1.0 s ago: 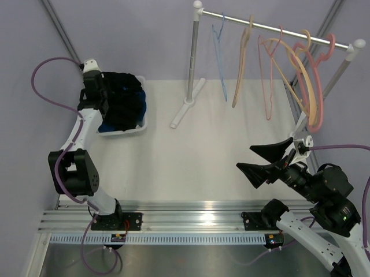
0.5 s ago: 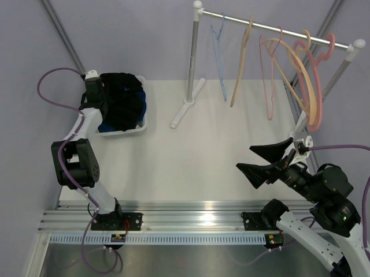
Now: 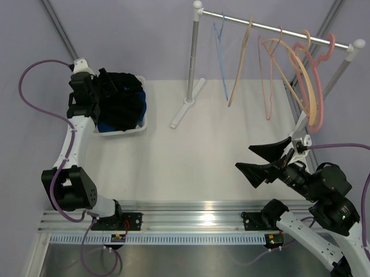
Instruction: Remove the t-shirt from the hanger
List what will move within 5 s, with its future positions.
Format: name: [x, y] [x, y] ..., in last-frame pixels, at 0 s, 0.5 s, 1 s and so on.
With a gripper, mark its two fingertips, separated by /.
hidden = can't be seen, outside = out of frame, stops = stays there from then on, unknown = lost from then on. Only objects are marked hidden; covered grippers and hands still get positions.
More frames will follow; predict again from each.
robot's left gripper: [93, 91]/[112, 84] [85, 100]/[85, 99] [81, 100]/[81, 100] [96, 97]/[96, 97] [100, 104]/[100, 104] [100, 107]/[100, 107] [97, 109]/[100, 106] [84, 102]/[99, 89] [91, 106]/[108, 94] [143, 129]/[162, 134] [160, 147]/[177, 158]
robot's right gripper: [236, 162]/[249, 146] [229, 161]/[242, 145] [235, 163]/[247, 147] [231, 162]/[244, 146] [231, 162]/[243, 146] [231, 162]/[244, 146] [232, 162]/[244, 147] [231, 162]/[244, 147] [225, 153]/[240, 142] [231, 144]/[250, 142] [235, 150]/[254, 148]

